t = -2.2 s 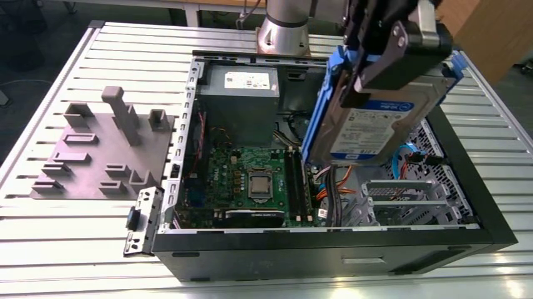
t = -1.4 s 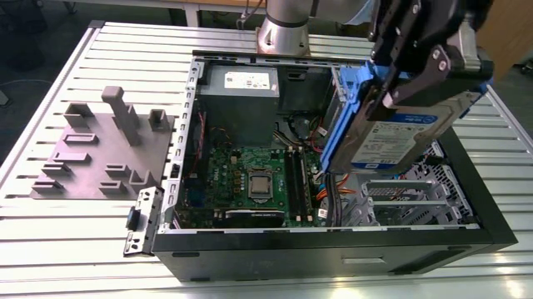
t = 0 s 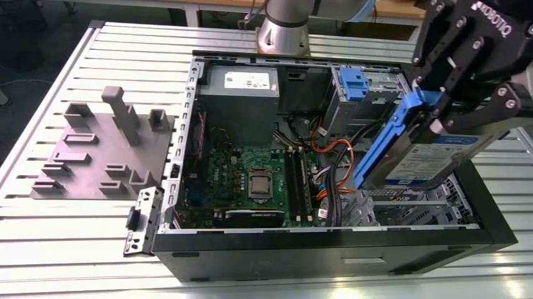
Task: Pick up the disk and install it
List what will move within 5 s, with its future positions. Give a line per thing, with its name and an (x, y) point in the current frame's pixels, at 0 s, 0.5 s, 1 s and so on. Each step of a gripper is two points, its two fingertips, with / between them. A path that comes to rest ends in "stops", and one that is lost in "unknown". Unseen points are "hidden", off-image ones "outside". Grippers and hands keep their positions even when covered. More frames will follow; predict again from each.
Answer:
hard disk in blue caddy: (432, 141) (440, 144) (444, 146) (446, 149) (446, 152) (446, 154) (444, 156) (443, 157) (440, 160) (438, 162) (437, 163)
gripper: (414, 116)/(423, 137) (425, 119)/(435, 140) (425, 121)/(435, 141) (428, 124)/(437, 144) (429, 127)/(438, 148) (428, 129)/(438, 150) (427, 131)/(436, 151) (425, 134)/(434, 154) (422, 137)/(431, 157) (419, 141)/(428, 161) (419, 141)/(428, 161)

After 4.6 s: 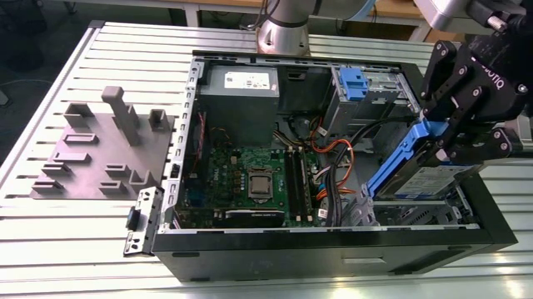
hard disk in blue caddy: (437, 163) (432, 168) (404, 191) (395, 199) stops
gripper: (419, 141)/(428, 161) (419, 141)/(427, 161) (418, 142)/(427, 162) (414, 144)/(424, 169) (410, 149)/(419, 173) (408, 159)/(413, 171) (407, 169)/(407, 169) (403, 173)/(403, 173) (401, 176)/(401, 177) stops

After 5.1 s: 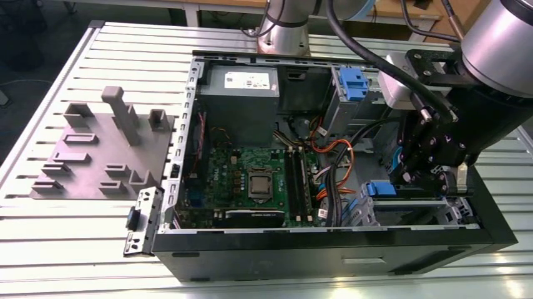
gripper: (399, 179)/(399, 180) (399, 179)/(399, 180) (402, 180)/(402, 180) (408, 179)/(409, 180) (409, 179)/(409, 180) (411, 177)/(411, 178) (413, 175)/(413, 176) (416, 175)/(416, 175) (421, 175)/(421, 175) stops

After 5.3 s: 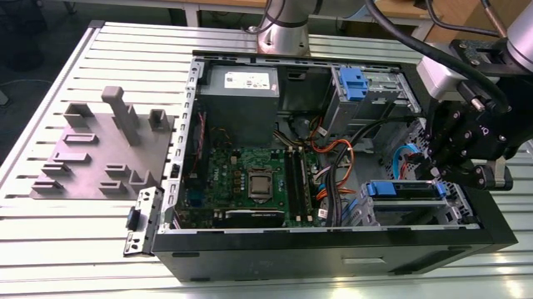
gripper: (424, 175)/(425, 175) (424, 175)/(425, 175) (424, 173)/(424, 174) (423, 170)/(423, 171) (425, 168)/(425, 169) (428, 166)/(428, 167) (433, 164)/(433, 164) (436, 160)/(436, 160) (435, 153)/(436, 154) stops

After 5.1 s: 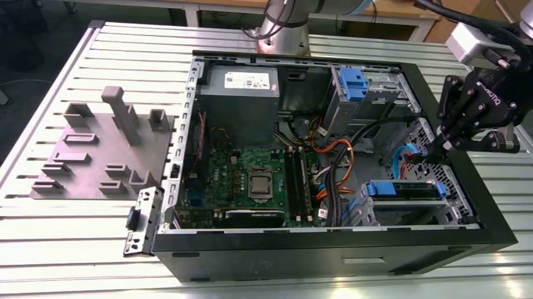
gripper: (435, 152)/(436, 152) (435, 153)/(436, 153) (435, 152)/(437, 156) (431, 151)/(436, 159) (428, 150)/(433, 159) (430, 150)/(434, 159) (429, 154)/(433, 162) (428, 155)/(433, 163) (429, 157)/(431, 161) (429, 157)/(431, 161) (423, 158)/(425, 161)

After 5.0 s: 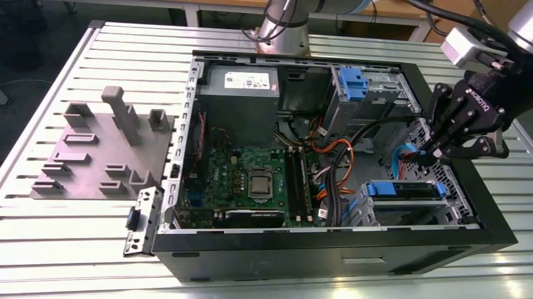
gripper: (423, 158)/(425, 161) (423, 160)/(425, 163) (425, 163)/(427, 167) (424, 165)/(426, 168) (425, 168)/(427, 172) (426, 171)/(427, 175) (424, 173)/(426, 176) stops

